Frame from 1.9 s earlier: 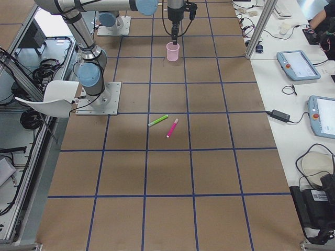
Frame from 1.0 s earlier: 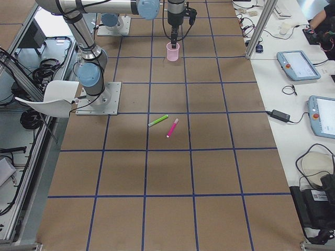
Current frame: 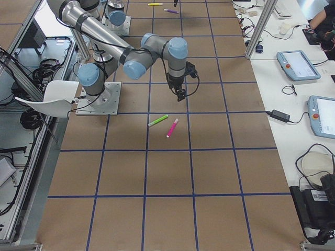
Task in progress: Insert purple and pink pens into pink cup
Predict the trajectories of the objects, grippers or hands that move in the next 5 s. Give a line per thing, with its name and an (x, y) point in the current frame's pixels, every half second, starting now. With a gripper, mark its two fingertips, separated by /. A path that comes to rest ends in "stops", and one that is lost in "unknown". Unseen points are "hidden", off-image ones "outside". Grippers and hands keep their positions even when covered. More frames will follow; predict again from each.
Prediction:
pink pen: (172, 128) (172, 128) (172, 128) (172, 128) (172, 128) (177, 121) (184, 110) (191, 99) (190, 71) (183, 49) (176, 43)
robot's left gripper: outside/(175, 6) (176, 6)/(173, 11) (176, 9)/(173, 13) (176, 9)/(173, 14) (177, 9)/(174, 13) (177, 9)/(174, 13) (176, 10)/(174, 14) (176, 11)/(174, 14) (176, 12)/(175, 13) (176, 11)/(175, 12) (179, 6)/(178, 7)
robot's right gripper: (172, 88)/(179, 99) (168, 113)/(180, 122) (167, 124)/(182, 130) (166, 130)/(180, 135) (163, 130)/(176, 135) (164, 134)/(170, 136) (170, 135)/(173, 136) (189, 110)/(192, 110) (190, 72)/(193, 72) (181, 53)/(184, 53) (173, 49)/(176, 49)

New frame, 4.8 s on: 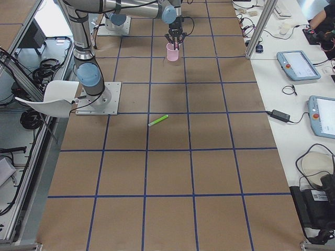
pink pen: (176, 43) (174, 42) (172, 41) (172, 43) (173, 46) (173, 50) stops
robot's left gripper: (178, 8)/(177, 8) (179, 5)/(179, 6) (181, 5)/(180, 6) (182, 5)/(182, 6) (185, 4)/(184, 5) (188, 2)/(187, 2) (189, 3)/(188, 4) (190, 11)/(189, 12) (189, 22)/(189, 23) (189, 28)/(189, 29) (188, 31)/(188, 32)
robot's right gripper: (175, 50)/(178, 50) (171, 48)/(174, 48) (171, 47)/(173, 46) (171, 48)/(174, 48) (171, 47)/(176, 47) (170, 45)/(183, 44) (178, 47)/(189, 52) (182, 45)/(185, 55) (183, 41)/(184, 52) (181, 38)/(182, 48) (181, 36)/(182, 47)

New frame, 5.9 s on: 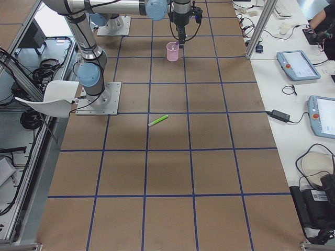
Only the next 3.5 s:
robot's left gripper: (186, 37)/(185, 38) (184, 38)/(184, 39) (183, 38)/(183, 40) (187, 31)/(187, 35) (191, 10)/(191, 16) outside outside outside

